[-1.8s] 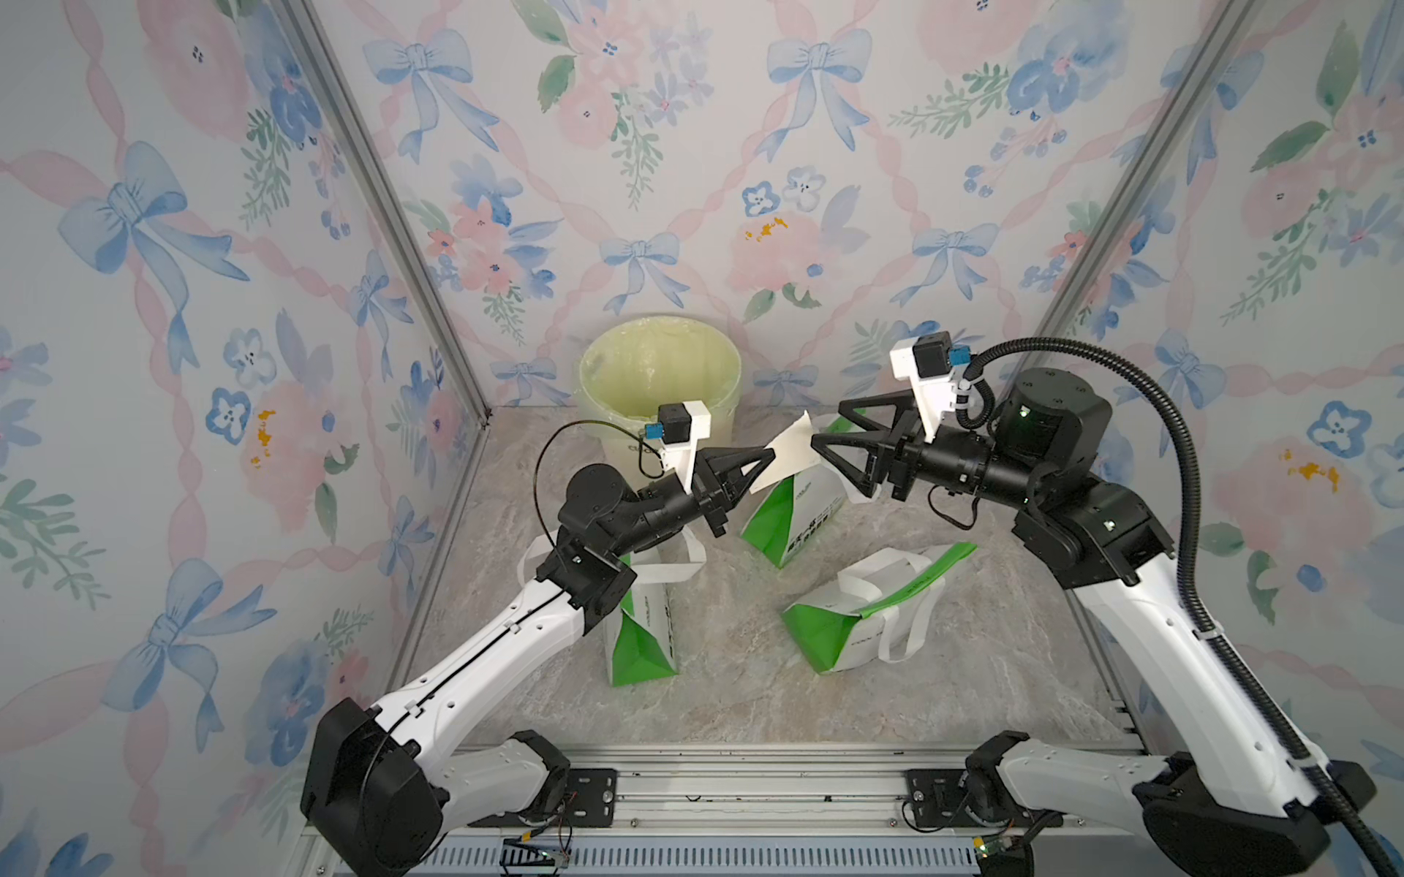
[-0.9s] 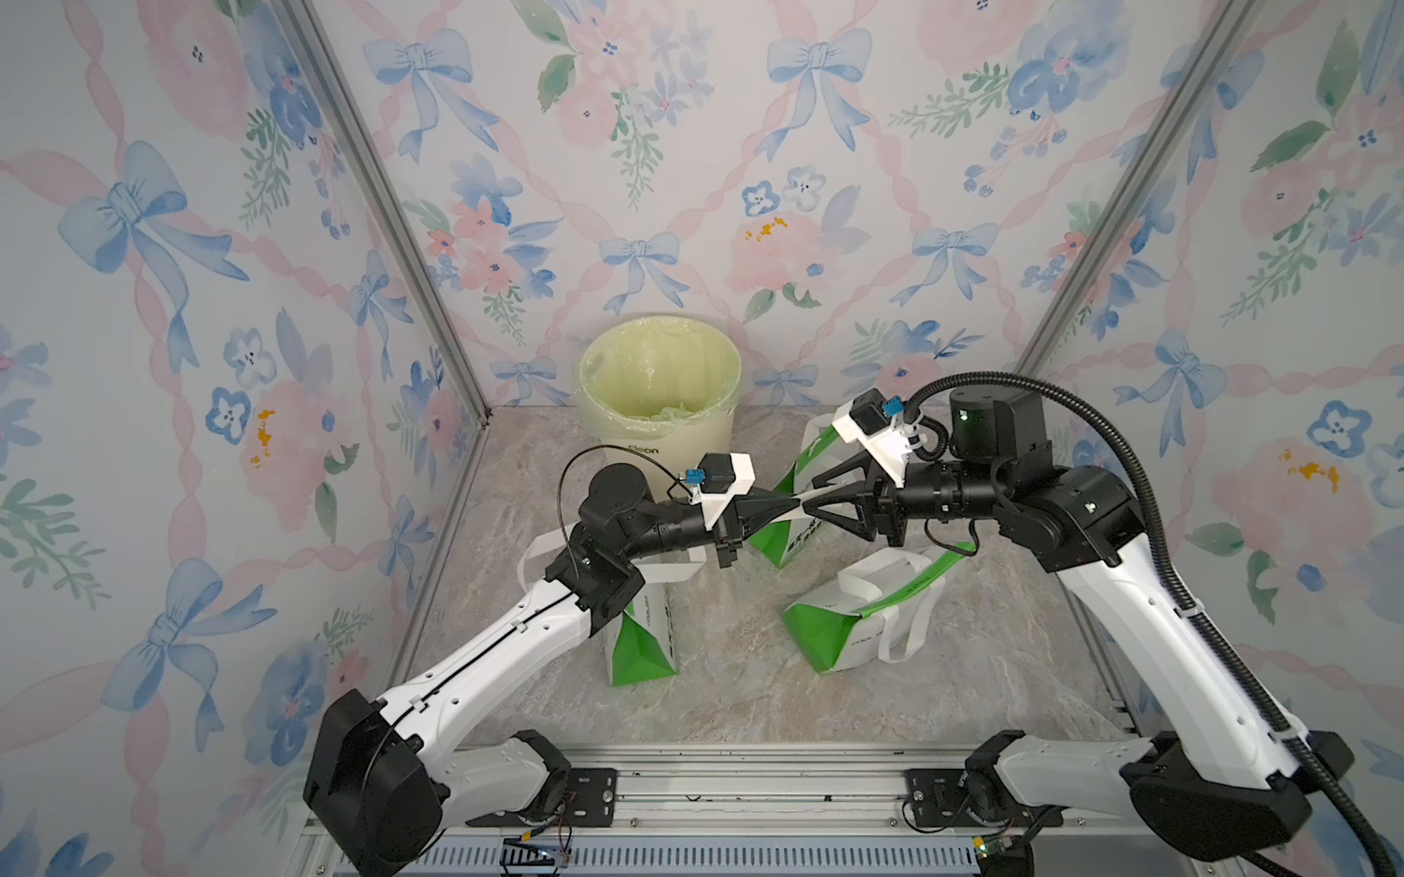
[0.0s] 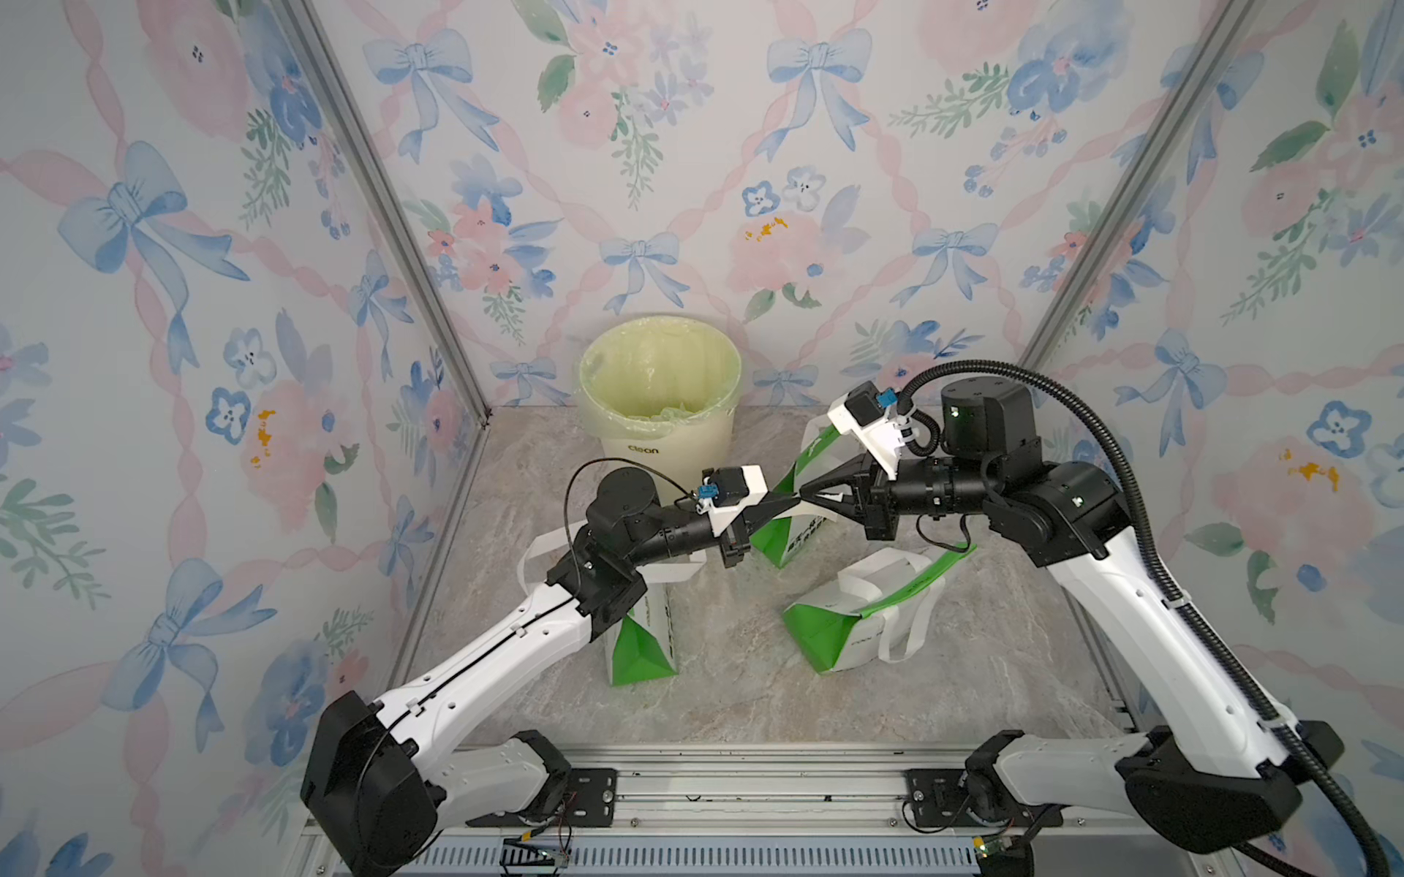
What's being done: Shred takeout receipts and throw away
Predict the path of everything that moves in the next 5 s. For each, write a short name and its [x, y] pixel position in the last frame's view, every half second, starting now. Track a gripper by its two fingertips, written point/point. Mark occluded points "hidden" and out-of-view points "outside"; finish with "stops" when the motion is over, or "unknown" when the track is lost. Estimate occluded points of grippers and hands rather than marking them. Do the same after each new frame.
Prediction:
white paper receipt: [803, 502] [818, 502] [798, 458] [706, 402] [675, 389] [660, 388] [667, 386] [673, 384] [680, 381] [700, 395] [704, 399]
robot's left gripper: [798, 499]/[798, 500] [804, 508]/[804, 509] [782, 458]/[783, 459] [688, 395]/[689, 396] [638, 380]/[639, 380] [645, 381]/[646, 382] [646, 380]/[647, 380] [661, 379]/[662, 379] [667, 374]/[668, 375] [686, 383]/[686, 383] [695, 391]/[696, 392]
robot's right gripper: [800, 492]/[800, 492] [801, 474]/[801, 474] [828, 462]/[828, 462] [761, 377]/[761, 377] [679, 355]/[694, 350] [692, 349]/[712, 341] [706, 360]/[708, 359] [690, 365]/[709, 359] [710, 352]/[728, 351] [720, 363]/[733, 357] [714, 389]/[718, 387]

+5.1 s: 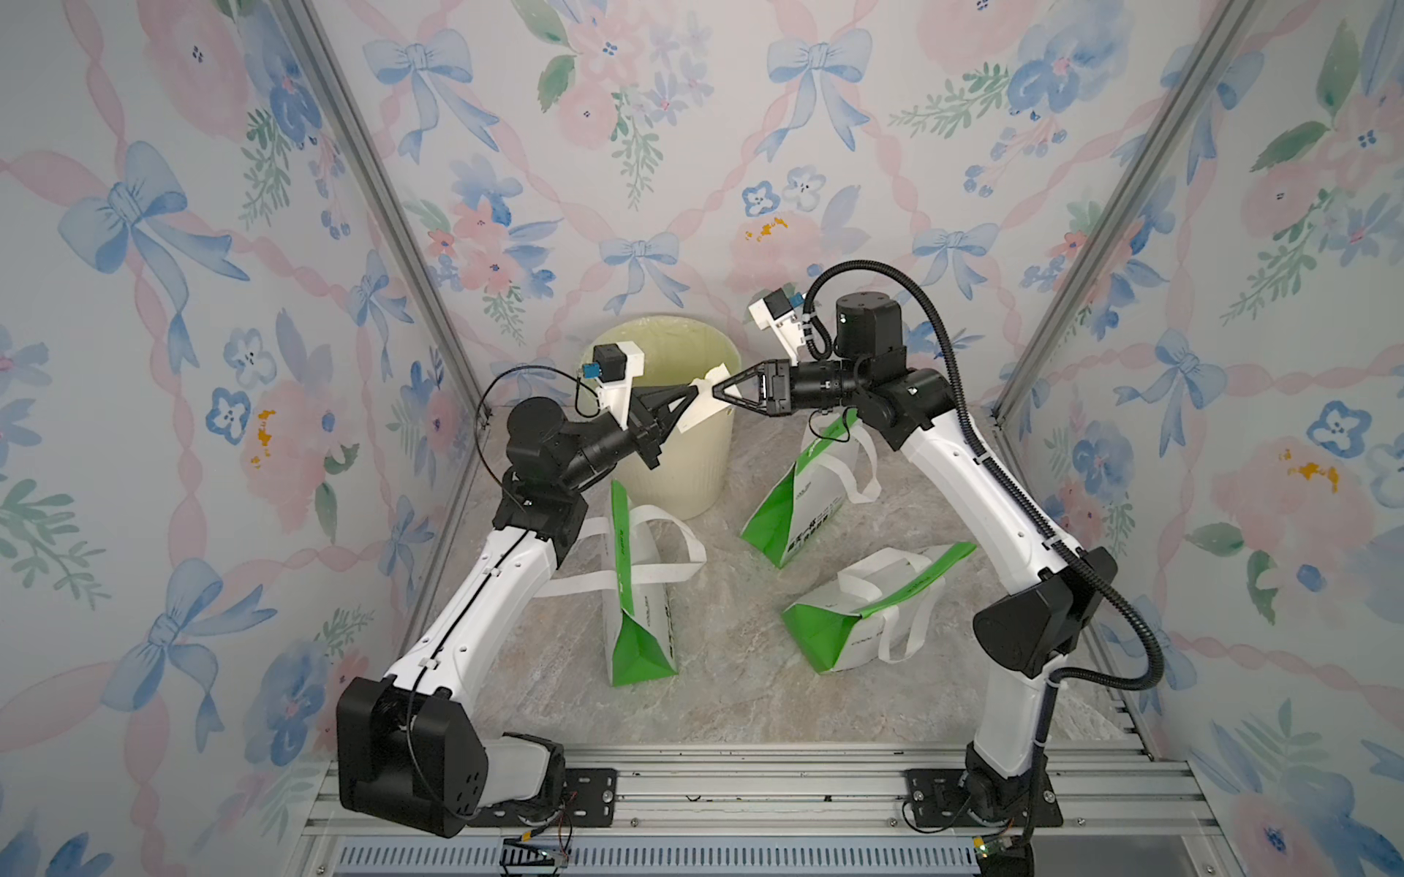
white paper receipt: [704, 399] [699, 391] [693, 380] [655, 367] [649, 371] hidden hidden hidden hidden hidden hidden
robot's left gripper: [695, 390]/[696, 391] [690, 389]/[691, 389] [674, 361]/[675, 361] [644, 354]/[645, 354] [645, 361]/[645, 361] [644, 361]/[673, 360] [632, 350]/[664, 350] [652, 361]/[683, 368] [669, 371]/[704, 378] [652, 365]/[684, 367] [643, 354]/[674, 355]
robot's right gripper: [714, 391]/[715, 390] [704, 382]/[704, 382] [708, 378]/[708, 378] [684, 380]/[699, 378] [683, 385]/[711, 373] [684, 378]/[712, 367] [673, 372]/[697, 366] [682, 349]/[699, 362] [674, 349]/[691, 370] [673, 356]/[691, 374] [696, 354]/[718, 366]

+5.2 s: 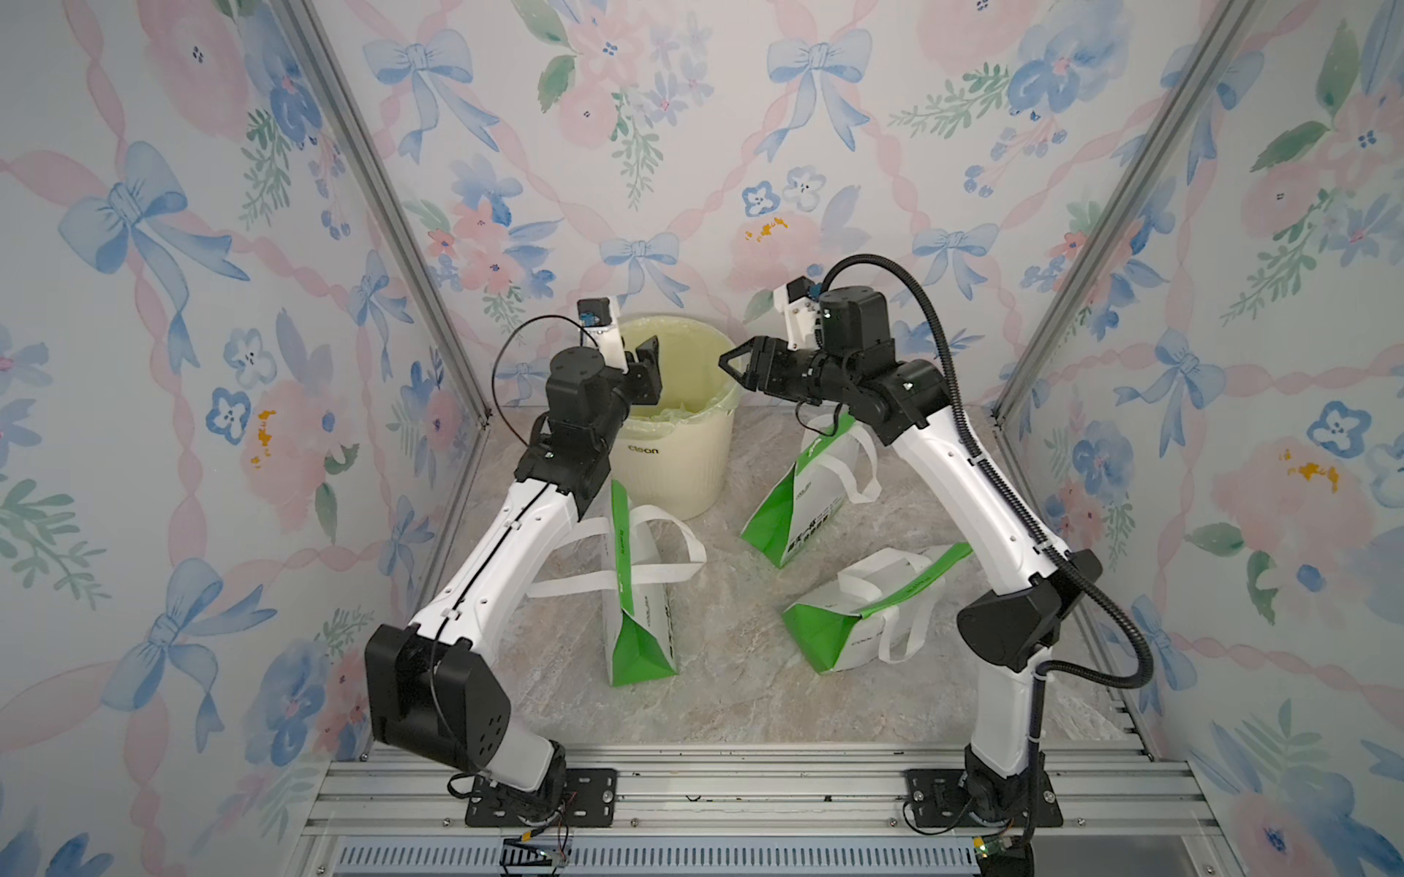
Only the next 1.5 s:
robot's left gripper: [623, 340]/[655, 340] [483, 438]/[519, 421] [505, 542]/[557, 521] [551, 529]/[604, 526]
robot's right gripper: [725, 357]/[750, 364] [956, 422]/[1000, 435] [936, 532]/[984, 540] [902, 537]/[947, 537]

